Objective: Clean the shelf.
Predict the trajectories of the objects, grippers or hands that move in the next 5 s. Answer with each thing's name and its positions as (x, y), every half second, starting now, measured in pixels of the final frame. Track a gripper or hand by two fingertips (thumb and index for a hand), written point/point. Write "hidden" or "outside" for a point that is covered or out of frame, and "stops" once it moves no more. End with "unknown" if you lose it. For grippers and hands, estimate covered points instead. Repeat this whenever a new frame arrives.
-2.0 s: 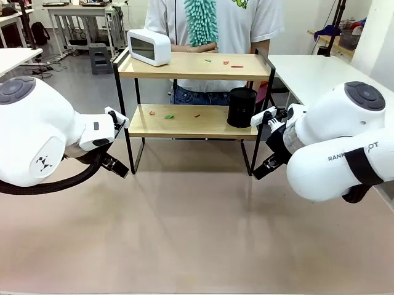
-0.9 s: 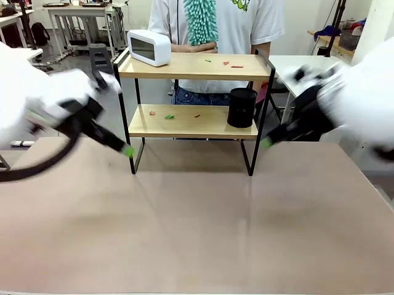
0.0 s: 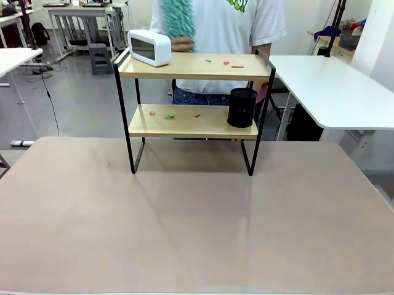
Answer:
turquoise microfiber duster: (177, 15) (135, 37) (92, 60) (89, 63) (88, 63) (89, 63) (91, 63) (91, 64) (93, 62) (95, 56) (52, 54)
hand on the left: (185, 37)/(191, 40) (153, 42)/(156, 49) (122, 48)/(120, 58) (119, 49)/(119, 61) (118, 49)/(118, 61) (119, 49)/(119, 61) (119, 49)/(119, 61) (119, 48)/(119, 60) (122, 45)/(123, 58) (125, 103)/(121, 110) (151, 119)/(148, 130)
robot's left gripper: outside outside outside outside outside/(3, 53) (53, 40)/(59, 76) (70, 56)/(72, 90) (77, 64)/(77, 81) (84, 64)/(85, 71) (85, 67)/(85, 72) (16, 82)/(16, 86)

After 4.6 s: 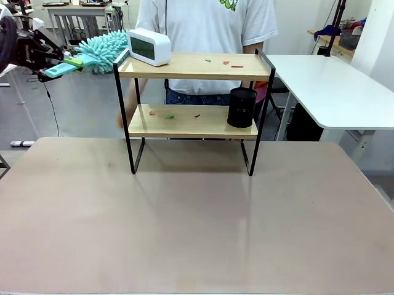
turquoise microfiber duster: (95, 54) (48, 63) (29, 108) (22, 124) (19, 114) (15, 98) (18, 76) (44, 25) (99, 33) (110, 35) (126, 38)
white digital clock: (149, 47) (149, 47) (149, 47) (149, 47) (154, 39) (163, 24) (170, 12) (171, 13) (175, 7) (194, 3) (206, 3)
hand on the left: (126, 123)/(119, 128) (151, 118)/(147, 130) (149, 114)/(145, 126) (152, 63)/(141, 70) (156, 27)/(148, 30) (159, 23)/(164, 24) (162, 20)/(177, 20) (164, 22)/(180, 21) (167, 11)/(184, 10) (186, 5)/(202, 5) (198, 4)/(214, 4)
robot's left gripper: (82, 66)/(82, 71) outside outside outside outside outside outside outside (104, 59)/(101, 63) (87, 57)/(84, 61) (134, 57)/(129, 61)

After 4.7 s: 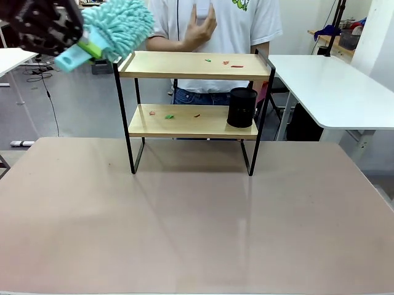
turquoise microfiber duster: (110, 34) (138, 41) (166, 49) (194, 57) (176, 63) (165, 64) (97, 39) (41, 81) (48, 109) (41, 105) (38, 103)
white digital clock: (203, 2) (208, 3) (213, 3) (218, 4) (218, 4) (219, 4) (218, 4) (216, 3) (196, 2) (161, 38) (153, 47)
black pen cup: (242, 108) (242, 108) (242, 108) (242, 108) (242, 108) (242, 108) (242, 108) (242, 108) (242, 108) (242, 108) (233, 97)
thin green scrap: (208, 60) hidden hidden hidden hidden (232, 182) stops
orange scrap: (226, 63) (227, 63) (229, 64) (230, 64) (219, 144) (212, 192) stops
long red scrap: (237, 66) (237, 66) (237, 66) (237, 66) (232, 145) (228, 192) stops
hand on the left: (195, 4)/(211, 3) (200, 4)/(216, 4) (205, 4)/(221, 6) (210, 4)/(227, 7) (210, 5)/(227, 8) (211, 5)/(227, 8) (210, 5)/(226, 7) (208, 4)/(225, 6) (184, 6)/(204, 3) (162, 25)/(151, 29) (167, 72)/(155, 80)
hand on the right: outside outside outside (246, 133)/(248, 141) (246, 133)/(248, 141) (246, 133)/(248, 141) (246, 133)/(248, 141) (246, 133)/(248, 141) (245, 132)/(247, 140) (223, 97)/(232, 104) (218, 81)/(228, 94)
robot's left gripper: (99, 56)/(95, 60) (149, 60)/(144, 63) (174, 69)/(170, 71) (179, 76)/(174, 77) (138, 85)/(135, 87) (96, 76)/(97, 78) (45, 56)/(46, 60) (17, 118)/(16, 123) (47, 137)/(45, 141) (30, 124)/(28, 128) (31, 125)/(29, 129)

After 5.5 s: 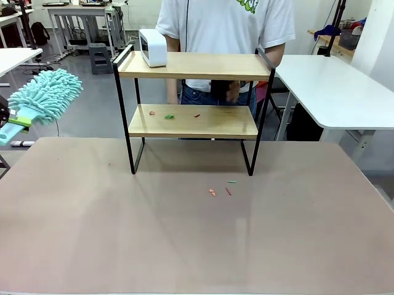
turquoise microfiber duster: (39, 104) (29, 107) (25, 138) (52, 172) (83, 157) (95, 154) (111, 139) (128, 118) (132, 115) (136, 113) (144, 115)
black pen cup: (223, 85) (227, 23) (218, 2) (212, 3) (211, 3) (217, 3) (227, 2) (236, 1) stops
hand on the left: (178, 125)/(174, 135) (177, 127)/(173, 137) (170, 129)/(167, 139) (163, 130)/(160, 139) (162, 129)/(159, 138) (166, 129)/(163, 138) (174, 129)/(171, 138) (182, 130)/(179, 139) (183, 130)/(181, 139) stops
hand on the right: (219, 73)/(227, 93) (229, 18)/(228, 24) (220, 1)/(214, 7) (215, 1)/(210, 7) (214, 1)/(209, 6) (222, 1)/(217, 6) (231, 1)/(226, 7) (238, 1)/(233, 7) stops
robot's left gripper: (31, 125)/(29, 129) (19, 124)/(17, 128) outside outside (52, 182)/(51, 184) (35, 196)/(34, 198) (91, 160)/(88, 163) (119, 137)/(116, 140) (132, 133)/(130, 134) (135, 130)/(131, 132) (137, 143)/(133, 144)

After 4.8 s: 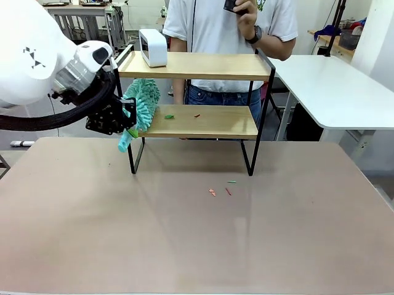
turquoise microfiber duster: (139, 112) (150, 121) (163, 130) (169, 141) (153, 166) (92, 155) (38, 145) (18, 138) (18, 135) (18, 136) (17, 119)
black pen cup: (236, 1) (235, 1) (235, 1) (234, 2) (234, 3) (234, 3) (234, 4) (232, 5) (230, 15) (227, 60) (225, 97)
crumpled green scrap: (169, 117) hidden hidden hidden (211, 197) stops
short red scrap: (197, 116) (197, 116) (197, 116) hidden (246, 202) (250, 203) (254, 204) stops
hand on the right: (239, 1)/(235, 4) (239, 1)/(234, 4) (239, 1)/(234, 4) (238, 1)/(233, 5) (238, 1)/(233, 6) (238, 1)/(233, 8) (237, 1)/(232, 9) (236, 1)/(230, 10) (236, 9)/(229, 19) (231, 49)/(231, 59) (230, 82)/(233, 95)
robot's left gripper: (137, 137)/(133, 138) (142, 148)/(138, 149) (149, 160)/(146, 161) (150, 165)/(147, 166) (112, 182)/(110, 183) (45, 175)/(47, 177) outside outside outside outside outside

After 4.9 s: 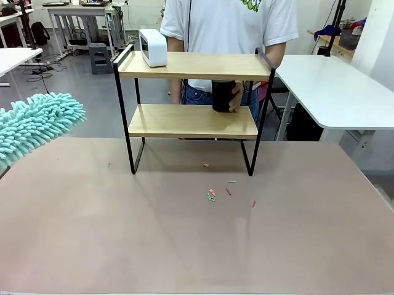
turquoise microfiber duster: (18, 136) (17, 70) (40, 84) (63, 98) (86, 112) (109, 126) (137, 139) (144, 140) (169, 141) (181, 141) (180, 141)
hand on the left: (183, 130)/(180, 139) (185, 130)/(183, 139) (185, 130)/(183, 139) (186, 130)/(183, 139) (186, 130)/(184, 139) (186, 130)/(184, 139) (189, 130)/(186, 139) (191, 129)/(189, 138) (190, 129)/(187, 138) (177, 129)/(174, 138) (162, 128)/(159, 138)
hand on the right: (228, 81)/(232, 92) (236, 86)/(238, 104) outside outside outside outside outside outside outside outside outside
robot's left gripper: outside outside outside outside outside outside (23, 157)/(28, 159) (41, 160)/(46, 161) (79, 153)/(84, 154) (83, 154)/(87, 155) (84, 153)/(88, 154)
robot's right gripper: outside outside (365, 76)/(376, 32) (380, 57)/(391, 11) (368, 62)/(377, 17) (298, 72)/(293, 35) (263, 85)/(255, 51) (244, 103)/(240, 68) (221, 139)/(222, 109) (238, 151)/(247, 129) (239, 152)/(240, 150)

